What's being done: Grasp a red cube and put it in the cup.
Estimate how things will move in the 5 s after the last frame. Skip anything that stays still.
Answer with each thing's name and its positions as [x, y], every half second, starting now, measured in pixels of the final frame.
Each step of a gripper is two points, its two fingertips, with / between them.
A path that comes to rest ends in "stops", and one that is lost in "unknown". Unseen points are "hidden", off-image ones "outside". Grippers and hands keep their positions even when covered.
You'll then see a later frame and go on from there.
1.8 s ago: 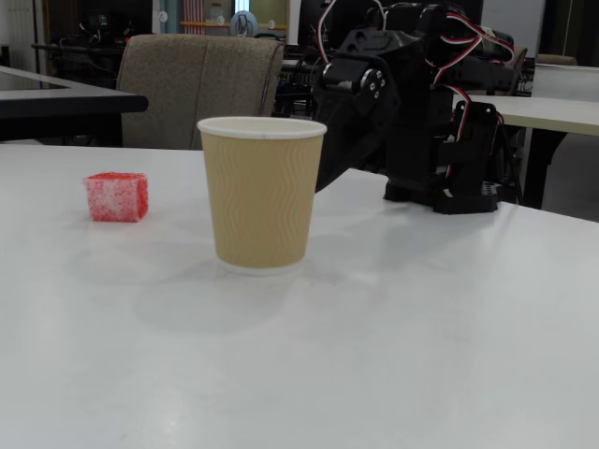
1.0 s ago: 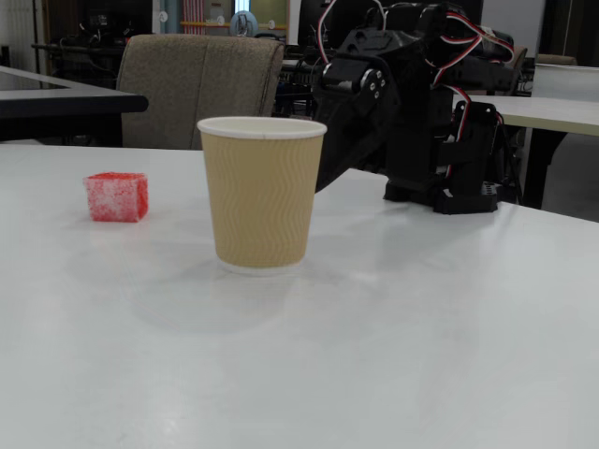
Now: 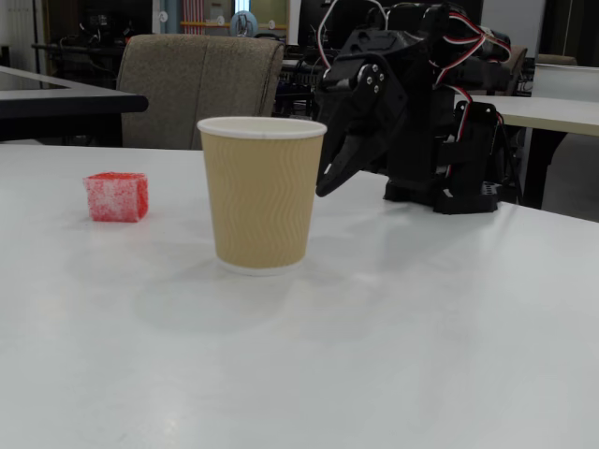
gripper: [317, 208]/[317, 208] [287, 198]/[287, 198] [250, 174]/[250, 174] [226, 159]/[226, 159] [129, 129]/[127, 129] [90, 125]/[83, 129] [110, 145]/[105, 151] [113, 170]/[108, 177] [107, 173]/[103, 180] [102, 169]/[97, 176] [101, 177]/[96, 188]

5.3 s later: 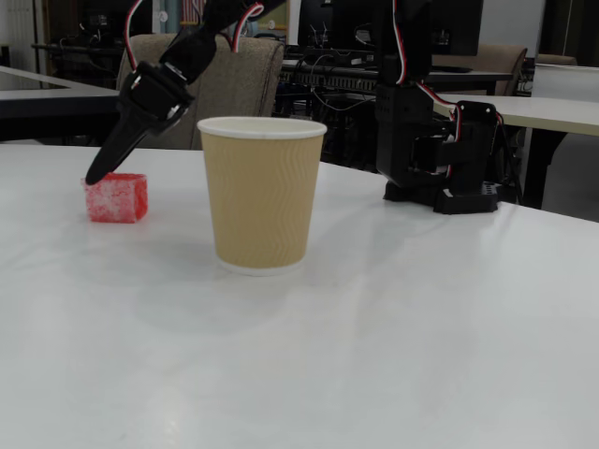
red cube: [115, 197] [115, 197] [116, 197] [117, 196] [118, 196] [122, 194] [118, 180] [107, 138] [120, 88] [162, 53] [233, 39]
gripper: [88, 176]/[82, 187] [80, 179]/[73, 191] [89, 183]/[82, 195] [92, 182]/[84, 194] [91, 193]/[86, 206] [91, 197]/[86, 210] [90, 196]/[88, 200] [59, 130]/[56, 131] [72, 91]/[71, 91] [111, 48]/[115, 44] [184, 35]/[193, 30]

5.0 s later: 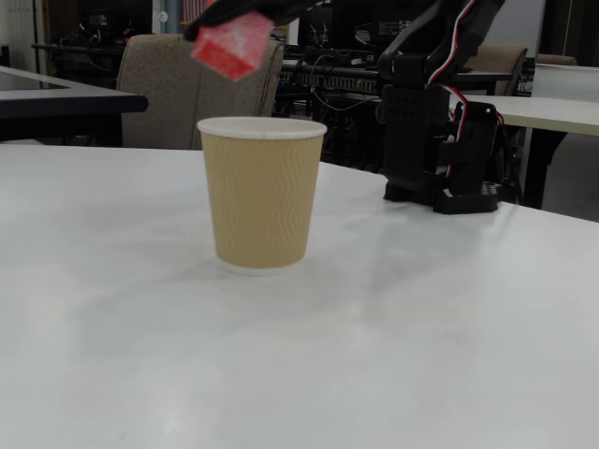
red cube: [233, 39] [269, 35] hidden hidden hidden hidden hidden hidden hidden hidden hidden
gripper: [184, 35]/[193, 30] [229, 27]/[244, 22] [227, 25]/[247, 18] [222, 30]/[243, 16] [186, 36]/[186, 35] [256, 140]/[256, 140] [293, 175]/[293, 175] [328, 200]/[328, 200] [322, 215]/[322, 215] [314, 210]/[314, 210] [311, 208]/[311, 208]

